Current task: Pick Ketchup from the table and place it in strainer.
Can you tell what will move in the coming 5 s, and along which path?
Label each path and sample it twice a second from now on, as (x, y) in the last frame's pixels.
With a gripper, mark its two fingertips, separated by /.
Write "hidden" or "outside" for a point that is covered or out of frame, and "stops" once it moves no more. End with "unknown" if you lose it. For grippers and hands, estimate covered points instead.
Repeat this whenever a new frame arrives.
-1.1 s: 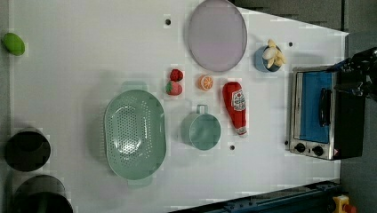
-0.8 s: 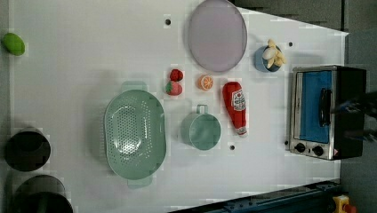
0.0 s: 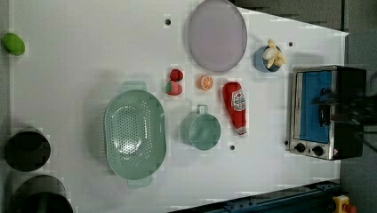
red ketchup bottle: (235, 106) (235, 106) (235, 106) (235, 106) (235, 106) (238, 106) (262, 106) (287, 107) (249, 115) (211, 122) (181, 126)
black robot gripper: (312, 101)/(330, 118) (272, 109)/(283, 110) (257, 105)/(270, 106) (238, 113)/(253, 113) (227, 114)/(244, 113) (232, 110)/(244, 109) (255, 110)/(267, 109) (279, 111)/(291, 111) (240, 119)/(254, 119) (202, 127)/(217, 127) (172, 130)/(188, 129)

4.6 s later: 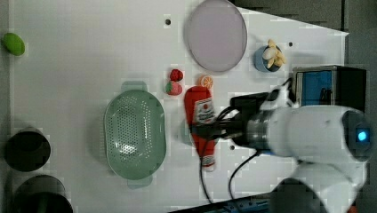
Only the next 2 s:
red ketchup bottle: (201, 124) (174, 127) (147, 131) (132, 132) (132, 132)
black robot gripper: (191, 129)/(207, 129) (165, 130)/(181, 129) (140, 130)/(156, 129) (144, 122)/(160, 122) (185, 104)/(201, 106)

